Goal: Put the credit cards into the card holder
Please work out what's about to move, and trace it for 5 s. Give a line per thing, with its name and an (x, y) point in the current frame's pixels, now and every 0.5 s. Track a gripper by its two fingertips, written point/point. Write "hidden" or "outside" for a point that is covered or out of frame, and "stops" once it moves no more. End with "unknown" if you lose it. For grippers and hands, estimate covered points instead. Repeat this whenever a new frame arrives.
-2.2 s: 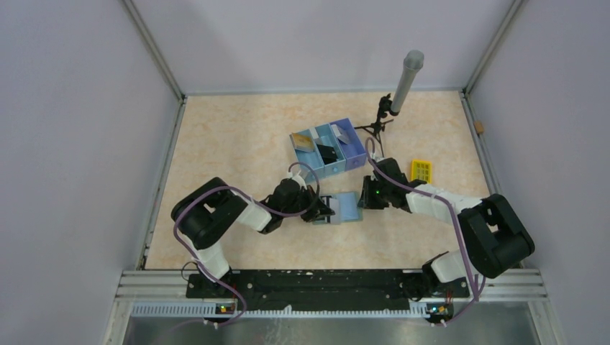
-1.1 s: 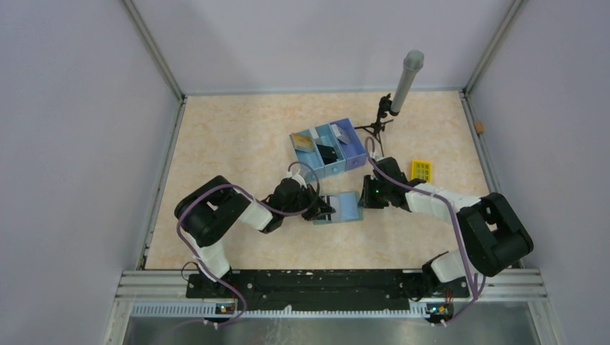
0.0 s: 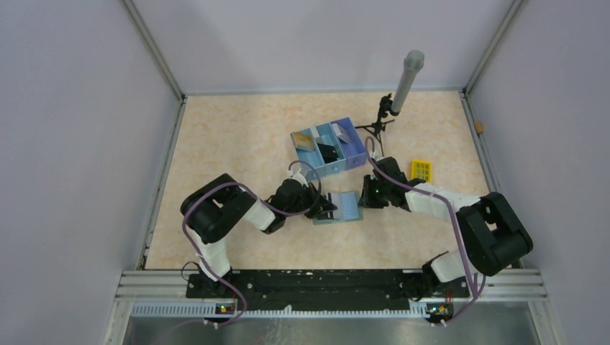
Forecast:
green card holder: (337, 208) (336, 207) (329, 206) (319, 207) (317, 206) (315, 206) (315, 206) (317, 206) stops
silver card with black stripe: (333, 207) (333, 207) (325, 205) (315, 204) (312, 204) (310, 204) (310, 204) (313, 205) (321, 206) stops
robot's left gripper: (336, 206)/(336, 206) (335, 205)/(340, 203) (327, 203)/(343, 199) (318, 203)/(339, 202) (312, 200)/(335, 201) (304, 199)/(329, 201) (306, 201)/(328, 202) (309, 201)/(331, 203) (320, 203)/(342, 204) (332, 205)/(353, 205) (322, 205)/(345, 206)

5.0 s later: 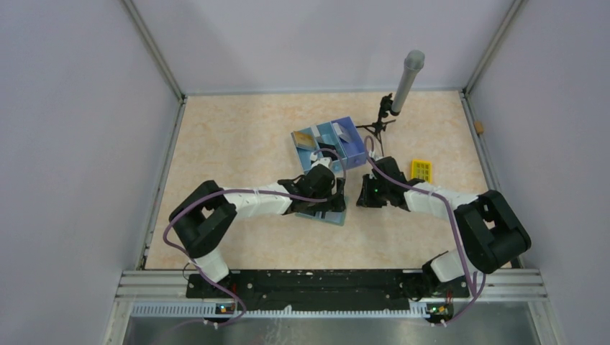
green card holder: (321, 208) (323, 208) (330, 209) (330, 209) (329, 208) (329, 208) (329, 207) (331, 207) (335, 207) stops
robot's left gripper: (321, 205)/(344, 206) (323, 206)/(346, 206) (332, 206)/(354, 207) (326, 198)/(350, 199) (296, 203)/(319, 201) (300, 202)/(319, 201) (305, 203)/(320, 202) (308, 202)/(321, 201) (312, 203)/(323, 202) (313, 204)/(324, 203) (317, 205)/(328, 204)
robot's right gripper: (357, 204)/(359, 204) (357, 204)/(359, 204) (356, 204)/(358, 204) (358, 207)/(362, 207) (346, 211)/(348, 212) (344, 211)/(346, 212) (346, 210)/(348, 211) (339, 209)/(342, 210) (338, 208)/(341, 209) (336, 202)/(339, 203) (329, 202)/(333, 203)

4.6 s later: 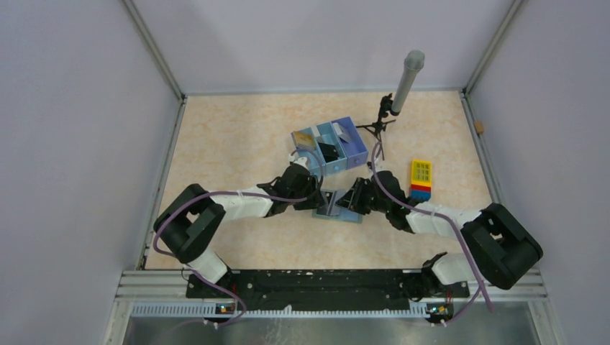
black credit card: (327, 152) (327, 152) (327, 152) hidden hidden (327, 152) (327, 152) (325, 148) (317, 128) (325, 124) (330, 135)
robot's left gripper: (314, 204)/(325, 203) (316, 206)/(327, 204) (308, 210)/(321, 208) (292, 207)/(314, 203) (275, 193)/(296, 186) (266, 191)/(287, 183) (265, 196)/(286, 187) (265, 198)/(286, 190) (265, 199)/(286, 190) (265, 199)/(286, 191) (272, 196)/(292, 192)
robot's right gripper: (336, 203)/(339, 204) (328, 202)/(332, 202) (322, 204)/(331, 204) (321, 183)/(339, 181) (317, 155)/(335, 151) (309, 145)/(326, 139) (305, 140)/(318, 134) (306, 139)/(318, 134) (309, 135)/(315, 132) (317, 132)/(318, 132) (335, 118)/(335, 118)

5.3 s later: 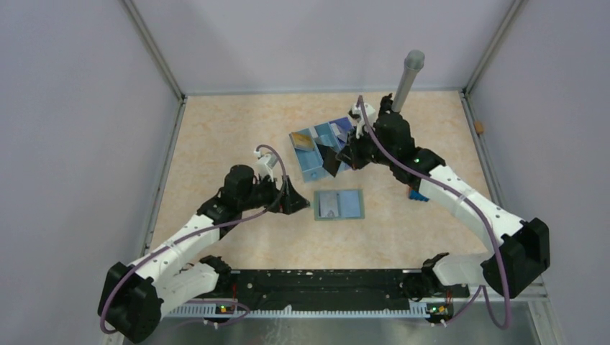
black credit card: (330, 161) (326, 213) (324, 213) (323, 204) (332, 201) (348, 203) (346, 198) (344, 198) (343, 199) stops
robot's left gripper: (292, 199)/(309, 203) (318, 219)/(326, 226) (326, 224)/(326, 224) (327, 215)/(327, 215) (316, 211)/(329, 214) (305, 218)/(322, 216) (308, 215)/(323, 213) (309, 214)/(322, 212) (313, 211)/(324, 209) (317, 210)/(320, 210) (318, 210)/(321, 209)
robot's right gripper: (336, 155)/(336, 155) (330, 204)/(330, 204) (325, 206)/(330, 201) (324, 199)/(324, 198) (333, 194)/(333, 194) (351, 196)/(351, 196) (349, 192)/(349, 192) (346, 191)/(346, 191) (346, 192)/(346, 192) (346, 195)/(346, 195) (346, 198)/(346, 198)

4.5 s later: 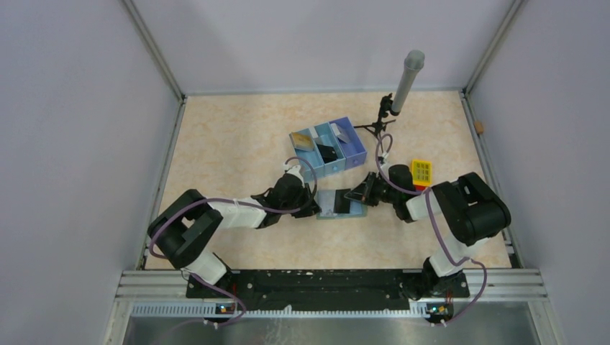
green card holder: (341, 203) (342, 203) (343, 203) (344, 204) (344, 203) (343, 202) (343, 204) (341, 204) (329, 203) (325, 207) (325, 209)
black credit card: (342, 201) (339, 202) (336, 202) (338, 202) (336, 202) (333, 201) (333, 203) (331, 203) (318, 201) hidden hidden
robot's left gripper: (317, 210)/(320, 210) (318, 210)/(321, 209) (319, 210)/(321, 209) (320, 209)/(322, 209) (321, 209)/(323, 208) (319, 208)/(323, 208) (303, 207)/(314, 206) (312, 203)/(312, 203) (308, 194)/(308, 194) (324, 196)/(324, 196) (328, 203)/(343, 203)
robot's right gripper: (346, 195)/(346, 195) (346, 198)/(346, 198) (338, 197)/(338, 197) (337, 196)/(344, 198) (334, 198)/(341, 198) (327, 199)/(340, 198) (344, 187)/(361, 187) (358, 199)/(375, 200) (358, 202)/(374, 203) (354, 201)/(367, 203) (352, 202)/(366, 204)

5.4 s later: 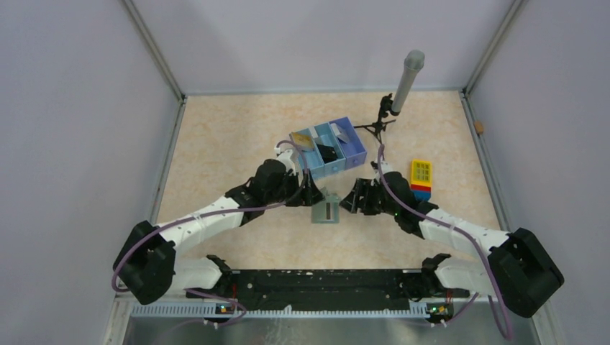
green card holder: (325, 208) (326, 207) (325, 207) (325, 205) (324, 203) (326, 201) (325, 194) (325, 197) (326, 206) (319, 201) (305, 209)
robot's left gripper: (305, 196)/(324, 196) (311, 210)/(318, 209) (314, 211)/(320, 211) (315, 211)/(321, 210) (311, 210)/(321, 208) (320, 208)/(322, 207) (319, 201)/(320, 201) (316, 208)/(316, 208) (309, 209)/(319, 216) (284, 192)/(297, 181) (291, 202)/(299, 183)
robot's right gripper: (341, 203)/(354, 204) (344, 193)/(358, 196) (333, 216)/(342, 216) (332, 214)/(338, 214) (334, 209)/(334, 209) (333, 209)/(334, 209) (342, 193)/(358, 193) (331, 196)/(342, 190) (329, 196)/(329, 196) (327, 191)/(328, 190) (306, 211)/(306, 210)

